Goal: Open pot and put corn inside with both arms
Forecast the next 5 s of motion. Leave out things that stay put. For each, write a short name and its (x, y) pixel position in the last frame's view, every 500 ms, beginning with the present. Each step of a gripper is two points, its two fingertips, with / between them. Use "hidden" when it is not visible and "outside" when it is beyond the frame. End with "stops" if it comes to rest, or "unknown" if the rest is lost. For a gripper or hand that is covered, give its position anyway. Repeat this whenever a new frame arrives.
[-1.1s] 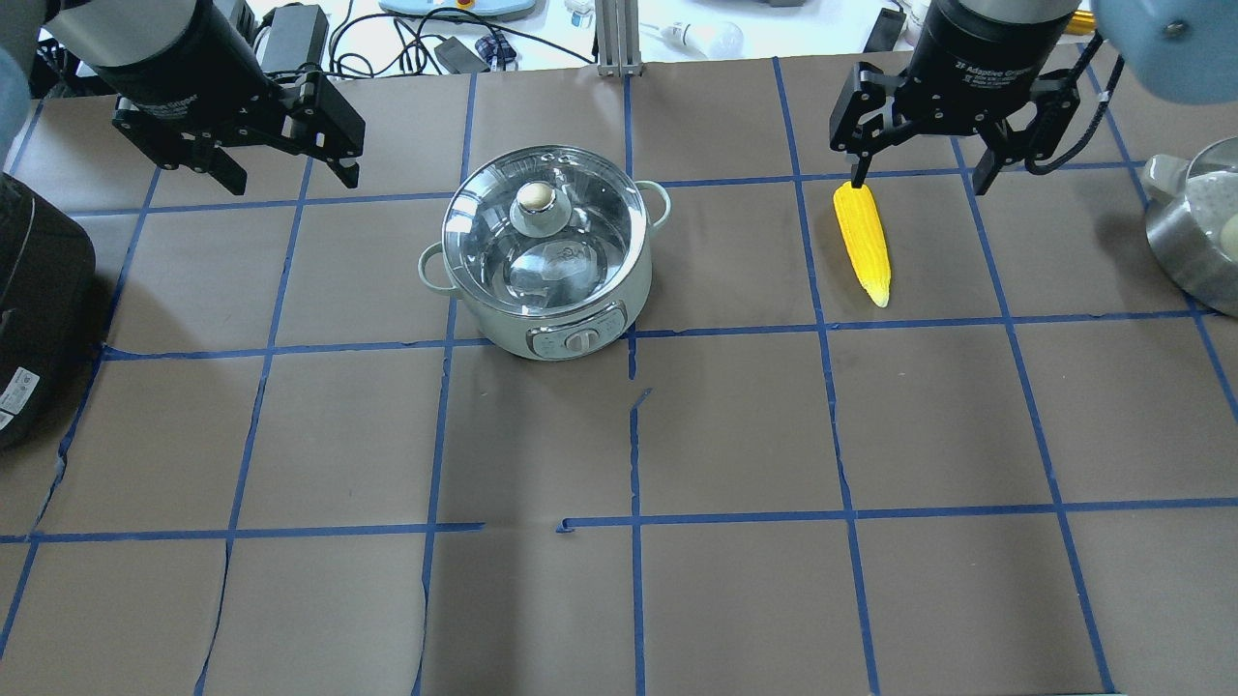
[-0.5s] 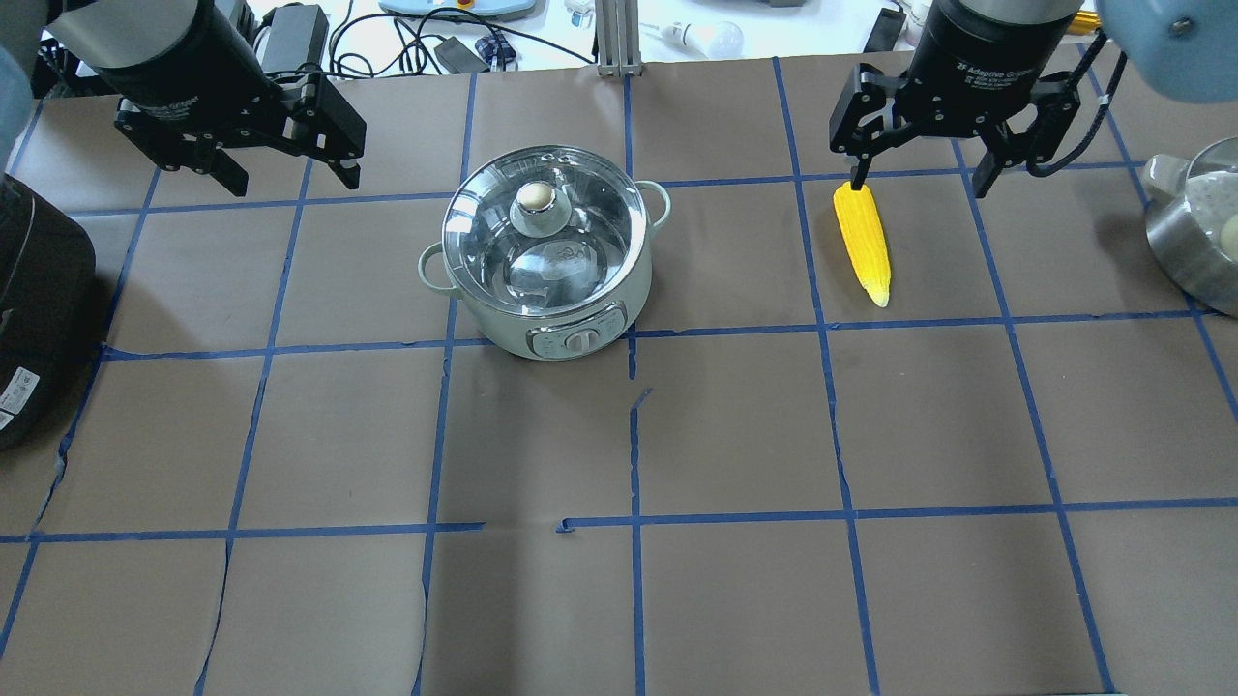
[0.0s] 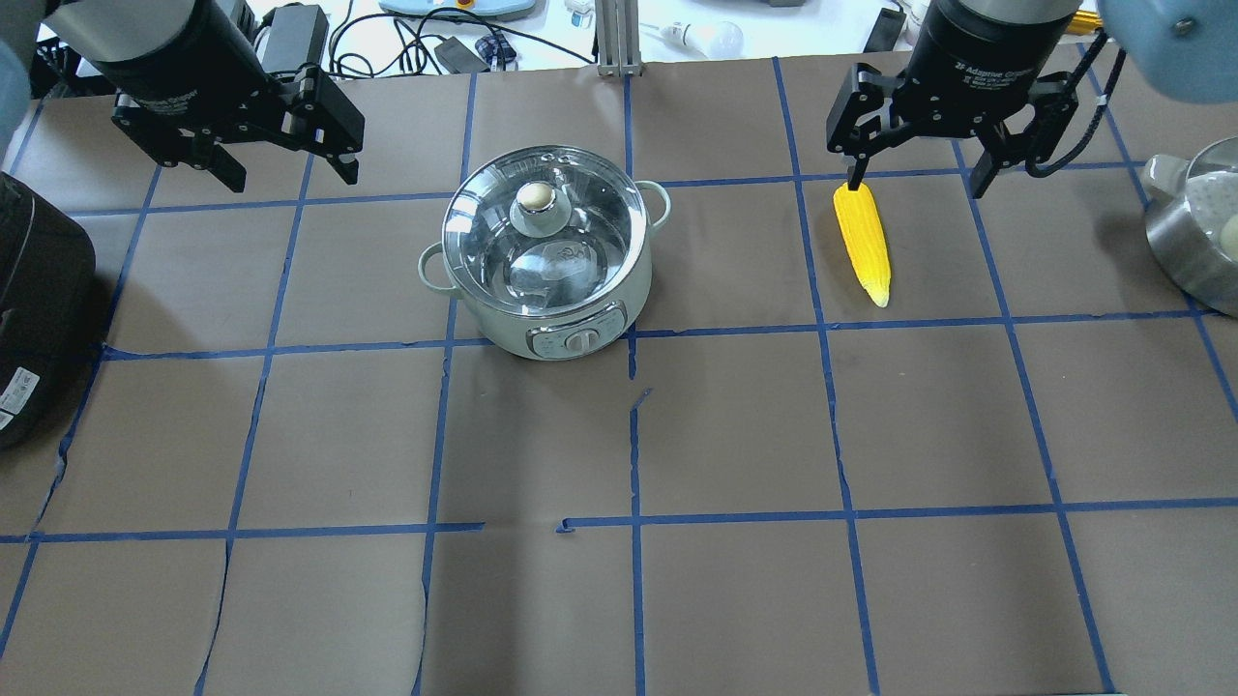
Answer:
glass pot lid: (544, 228) (544, 228) (544, 228) (544, 228) (544, 228) (544, 228) (544, 228) (544, 228) (527, 202) (451, 224) (359, 260)
yellow corn cob: (863, 242) (863, 242) (863, 242) (863, 242) (863, 242) (863, 242) (863, 242) (863, 242) (863, 242) (813, 225) (750, 204)
robot's left gripper: (249, 185)/(352, 176) (261, 171)/(361, 155) (355, 126)/(448, 107) (492, 163)/(571, 143) (507, 193)/(580, 179) (505, 200)/(564, 190) (508, 204)/(566, 193) (520, 206)/(563, 199) (509, 185)/(550, 177) (374, 139)/(419, 133) (241, 199)/(283, 194)
robot's right gripper: (860, 182)/(971, 188) (863, 179)/(974, 184) (863, 177)/(974, 183) (875, 181)/(984, 186) (871, 188)/(971, 190) (847, 196)/(933, 199) (871, 203)/(947, 205) (848, 222)/(914, 228) (838, 231)/(901, 235) (858, 243)/(890, 243) (848, 197)/(879, 196)

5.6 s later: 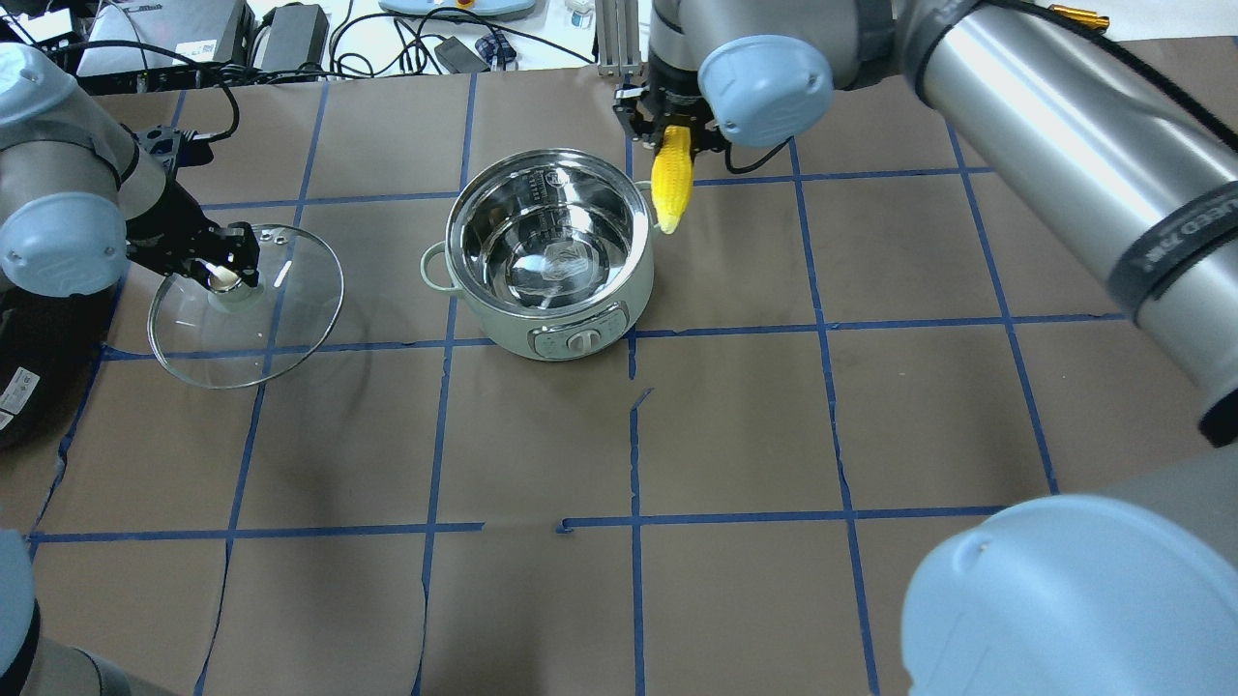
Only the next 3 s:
glass pot lid: (246, 305) (256, 314) (266, 322) (276, 334) stops
yellow corn cob: (671, 178) (604, 217) (542, 253) (549, 253) stops
robot's left gripper: (216, 280)/(254, 277) (241, 297)/(276, 292) (236, 304)/(271, 299) (221, 303)/(278, 295) (213, 256)/(286, 244) (286, 194)/(374, 176) (326, 208)/(420, 191)
robot's right gripper: (674, 156)/(702, 160) (566, 210)/(593, 216) (542, 252)/(568, 256) (529, 237)/(598, 249) (602, 175)/(680, 185) (761, 140)/(853, 146) (829, 179)/(932, 189)

